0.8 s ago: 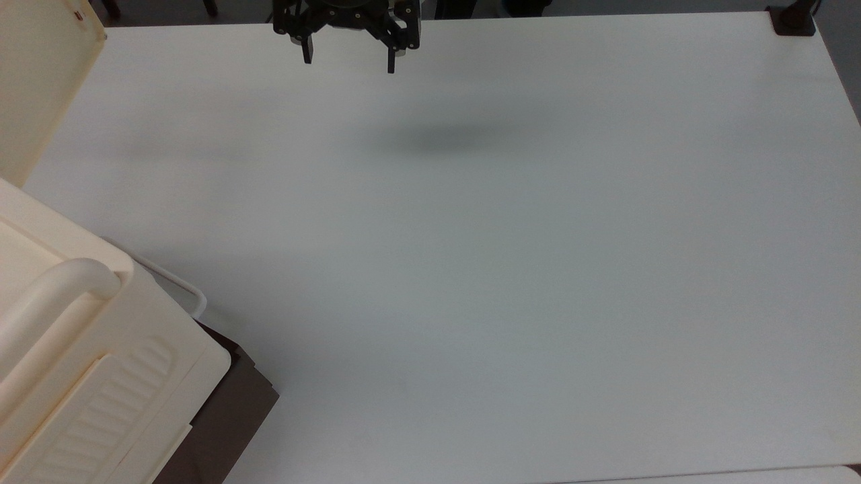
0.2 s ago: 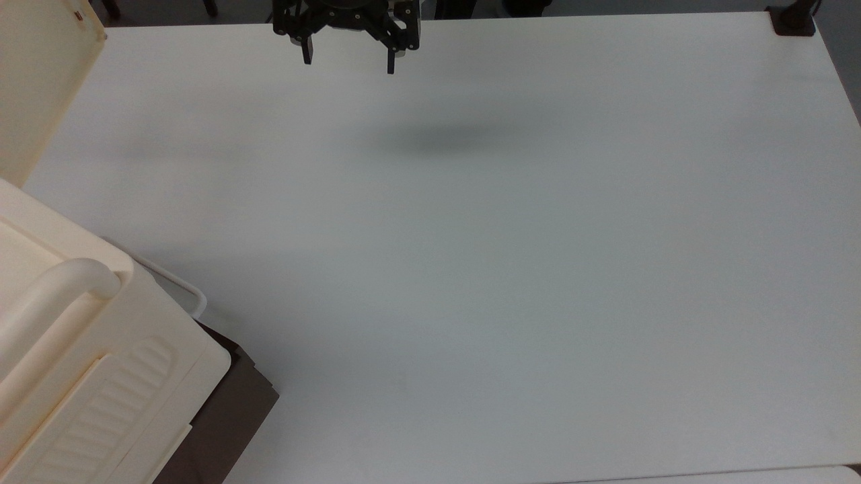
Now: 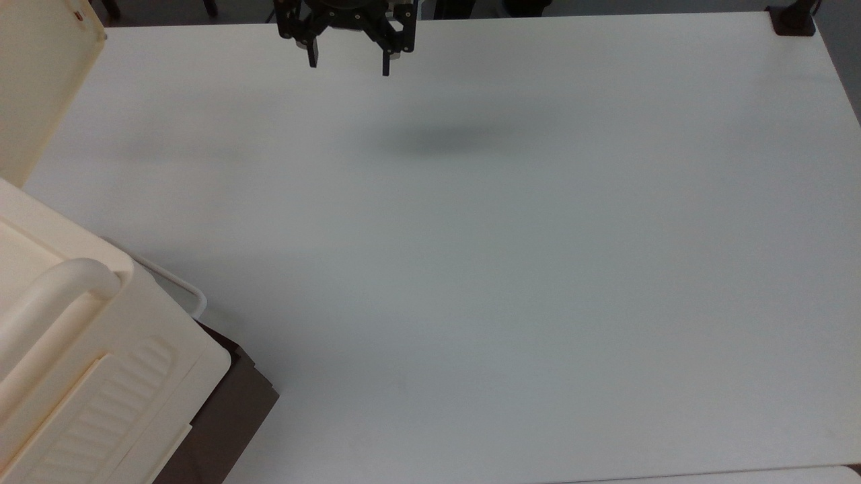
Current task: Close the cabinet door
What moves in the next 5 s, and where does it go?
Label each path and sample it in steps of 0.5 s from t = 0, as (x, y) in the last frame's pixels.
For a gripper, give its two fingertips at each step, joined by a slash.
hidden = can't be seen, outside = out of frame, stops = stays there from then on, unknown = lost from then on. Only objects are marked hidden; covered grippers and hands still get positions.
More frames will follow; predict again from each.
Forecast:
cream cabinet door: (35, 75) (35, 75) (35, 75) (35, 75) (35, 75) (35, 75) (35, 75) (62, 85) (100, 128) (111, 173) (97, 237)
gripper: (317, 65)/(383, 71) (347, 74)/(354, 75) (332, 70)/(333, 70) (231, 27)/(232, 27) outside outside outside outside (8, 60)/(9, 61) (33, 105)/(33, 105) (14, 159)/(15, 159)

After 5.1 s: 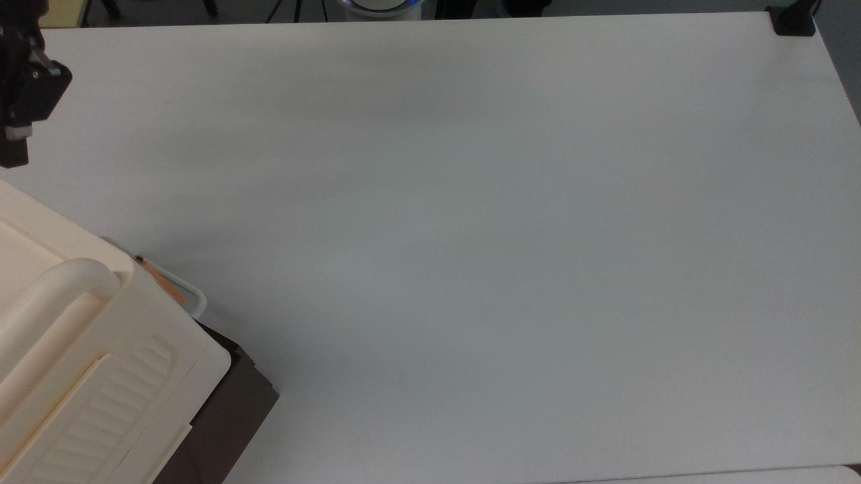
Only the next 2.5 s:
gripper: (13, 165)/(14, 166) (16, 176)/(17, 176) (186, 177)/(187, 177) (320, 109)/(321, 109) (347, 66)/(357, 66) (305, 63)/(375, 62)

